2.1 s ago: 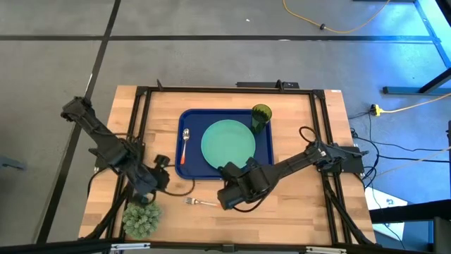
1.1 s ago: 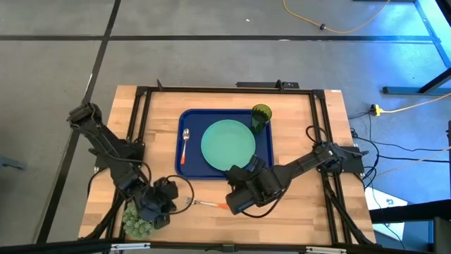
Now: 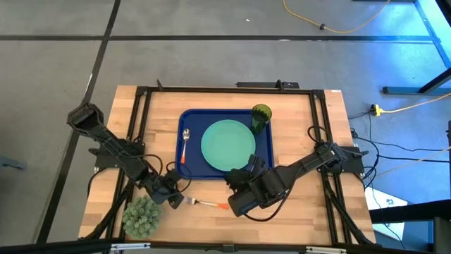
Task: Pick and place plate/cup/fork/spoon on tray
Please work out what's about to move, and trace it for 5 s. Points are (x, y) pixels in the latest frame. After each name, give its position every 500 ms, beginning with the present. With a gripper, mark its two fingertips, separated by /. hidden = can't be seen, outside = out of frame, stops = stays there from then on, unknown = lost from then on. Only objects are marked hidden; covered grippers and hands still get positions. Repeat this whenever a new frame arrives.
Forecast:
fork with orange handle: (207, 204) (207, 204) (207, 204) (208, 204) (208, 205) (208, 207) (206, 205) (199, 189) (192, 172) (187, 160) (187, 152)
robot's left gripper: (181, 198)/(182, 199) (181, 198)/(182, 199) (182, 197)/(183, 198) (183, 196)/(184, 197) (186, 201)/(186, 201) (186, 201)/(186, 201) (185, 202)/(185, 202) (180, 186)/(180, 186) (176, 162)/(176, 162) (171, 143)/(171, 143) (184, 126)/(184, 126)

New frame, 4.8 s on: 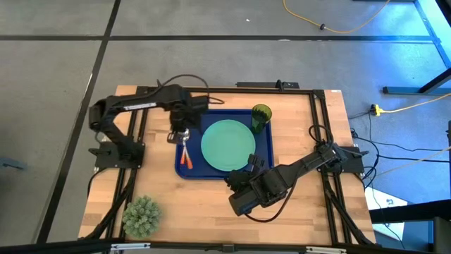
fork with orange handle: (187, 153) (188, 150) (194, 148) (197, 148) (198, 149) (196, 151) (196, 152) (197, 151) stops
robot's left gripper: (179, 132)/(179, 132) (188, 128)/(188, 128) (194, 123)/(194, 123) (195, 125)/(195, 125) (194, 123)/(194, 123) (193, 128)/(193, 128) (192, 126)/(192, 126) (193, 127)/(193, 127) stops

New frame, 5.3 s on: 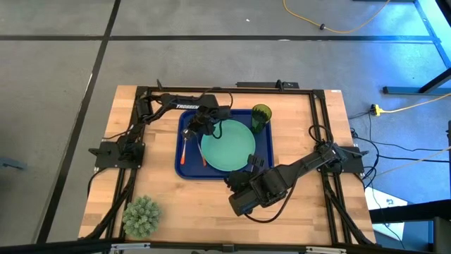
robot's left gripper: (190, 128)/(190, 128) (191, 127)/(190, 128) (188, 127)/(188, 127) (190, 126)/(189, 128) (191, 126)/(191, 127) (191, 124)/(191, 125) (206, 134)/(206, 134) (198, 138)/(198, 138) (201, 143)/(201, 143) (200, 146)/(200, 146) (197, 153)/(197, 153)

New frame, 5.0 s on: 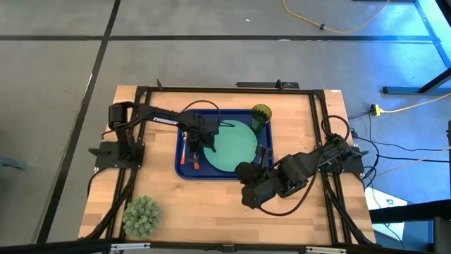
robot's left gripper: (197, 153)/(197, 153) (193, 146)/(193, 146) (186, 147)/(186, 147) (190, 144)/(190, 144) (191, 142)/(191, 142) (191, 138)/(191, 138) (192, 138)/(192, 138) (194, 137)/(194, 137) (193, 140)/(193, 140) (196, 139)/(196, 139) (191, 135)/(191, 135)

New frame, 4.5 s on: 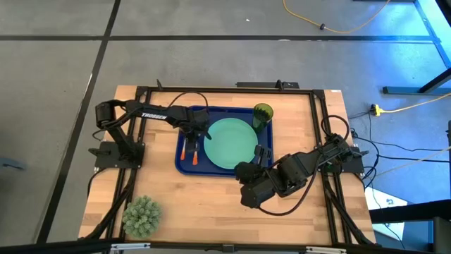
fork with orange handle: (197, 144) (197, 144) (197, 144) (197, 144) (197, 144) (197, 144) (197, 144) (197, 144) (195, 147) (194, 152) (195, 155)
blue tray: (225, 142) (225, 142) (225, 142) (225, 142) (225, 142) (225, 142) (225, 142) (225, 142) (224, 144) (223, 149) (224, 152)
teal plate: (231, 143) (231, 143) (231, 143) (231, 143) (231, 143) (231, 143) (231, 143) (231, 144) (230, 146) (229, 151) (230, 154)
green translucent cup: (262, 117) (262, 117) (262, 117) (262, 117) (262, 117) (262, 117) (262, 117) (262, 118) (261, 120) (260, 124) (261, 127)
spoon with orange handle: (185, 143) (185, 143) (185, 143) (185, 143) (185, 143) (185, 143) (185, 143) (185, 143) (184, 145) (182, 151) (183, 153)
robot's left gripper: (196, 139)/(196, 139) (191, 135)/(191, 135) (186, 156)/(186, 156) (183, 163)/(183, 163) (188, 163)/(188, 163) (187, 164)/(187, 164) (186, 167)/(186, 167) (186, 169)/(186, 169) (185, 171)/(185, 171) (183, 179)/(183, 179) (184, 183)/(184, 183)
robot's right gripper: (243, 173)/(243, 172) (244, 171)/(244, 170) (248, 176)/(248, 176) (255, 174)/(255, 174) (253, 173)/(253, 173) (256, 173)/(256, 173) (256, 174)/(256, 174) (254, 175)/(254, 175) (254, 176)/(255, 176) (256, 181)/(256, 180) (258, 186)/(258, 186)

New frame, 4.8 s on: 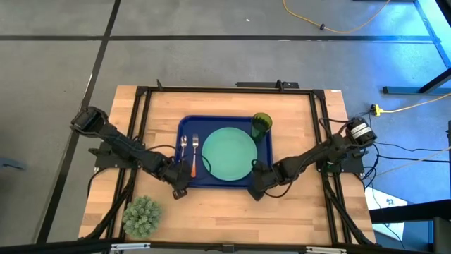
robot's left gripper: (184, 182)/(184, 182) (185, 183)/(185, 183) (188, 182)/(188, 182) (184, 171)/(184, 171) (150, 135)/(150, 135) (120, 113)/(120, 113) (128, 115)/(128, 115) (139, 123)/(139, 123) (161, 141)/(161, 141) (173, 155)/(173, 155) (174, 160)/(174, 160)
robot's right gripper: (257, 185)/(257, 185) (258, 185)/(258, 185) (248, 184)/(248, 184) (257, 173)/(257, 172) (287, 152)/(287, 151) (306, 134)/(306, 134) (316, 133)/(316, 133) (306, 141)/(306, 141) (290, 153)/(290, 153) (286, 159)/(286, 159) (287, 164)/(287, 164)

